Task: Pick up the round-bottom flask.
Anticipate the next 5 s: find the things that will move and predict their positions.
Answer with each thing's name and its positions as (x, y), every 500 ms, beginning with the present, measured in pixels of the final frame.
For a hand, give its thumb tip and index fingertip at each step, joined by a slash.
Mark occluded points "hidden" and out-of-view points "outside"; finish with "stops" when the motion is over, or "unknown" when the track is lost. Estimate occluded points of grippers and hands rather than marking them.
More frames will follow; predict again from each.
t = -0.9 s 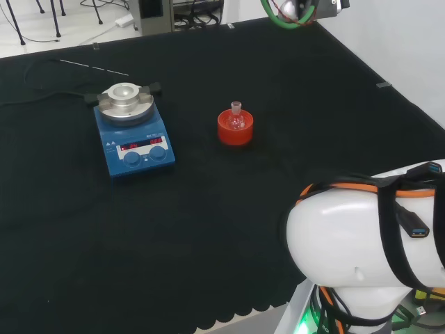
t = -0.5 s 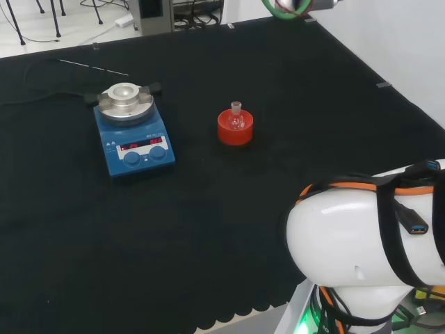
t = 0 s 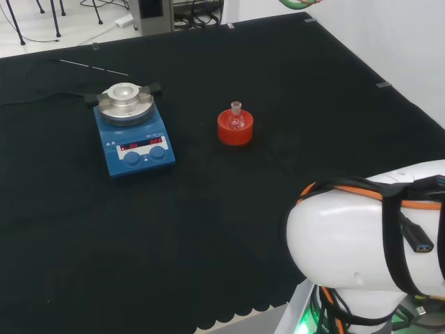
white robot hand: outside outside (248, 9)/(259, 0) (241, 24)/(252, 7) (234, 43)/(244, 18) (233, 53)/(242, 29) (235, 62)/(244, 38) (230, 64)/(237, 41) (235, 82)/(242, 61) (234, 93)/(241, 72) (233, 99)/(241, 78)

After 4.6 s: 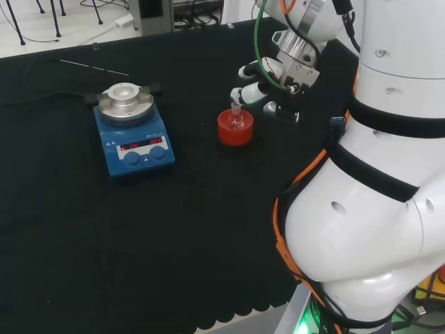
white robot hand: (233, 95)/(241, 73) (233, 101)/(241, 79) (233, 106)/(241, 85) (232, 110)/(240, 90) (231, 111)/(238, 93) (232, 111)/(238, 96) (233, 111)/(238, 98) (232, 112)/(237, 99) (232, 112)/(236, 100) stops

